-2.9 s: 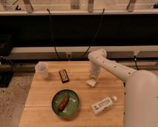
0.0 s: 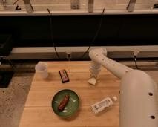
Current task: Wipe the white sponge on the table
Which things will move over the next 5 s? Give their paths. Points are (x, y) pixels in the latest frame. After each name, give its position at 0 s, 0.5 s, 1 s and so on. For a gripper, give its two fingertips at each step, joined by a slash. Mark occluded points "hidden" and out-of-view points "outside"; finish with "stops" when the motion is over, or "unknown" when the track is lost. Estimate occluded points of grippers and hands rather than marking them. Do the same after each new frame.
white sponge: (92, 81) (92, 81) (92, 80) (89, 80) (87, 80) (86, 83) (89, 84) (92, 82) (92, 79) (89, 77) (86, 78)
robot's right gripper: (93, 81)/(92, 80) (93, 81)/(92, 81) (93, 79)/(92, 79) (89, 79)/(88, 79) (87, 79)/(86, 79) (86, 83)/(85, 83) (89, 83)/(88, 83) (93, 82)/(92, 81) (93, 78)/(92, 78) (90, 77)/(89, 77) (84, 77)/(84, 77)

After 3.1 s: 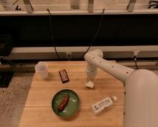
white sponge: (90, 84) (92, 82) (92, 78) (88, 77) (85, 78) (84, 80) (88, 83) (93, 81) (93, 78) (89, 79) (86, 80)
robot's right gripper: (90, 83)/(89, 83) (93, 81)/(92, 81) (93, 77)/(92, 77) (89, 77)/(88, 77) (84, 77)/(84, 77) (83, 80)/(82, 80) (88, 83)/(87, 83) (94, 81)/(93, 81) (93, 78)/(93, 78) (89, 77)/(88, 77) (85, 78)/(84, 78)

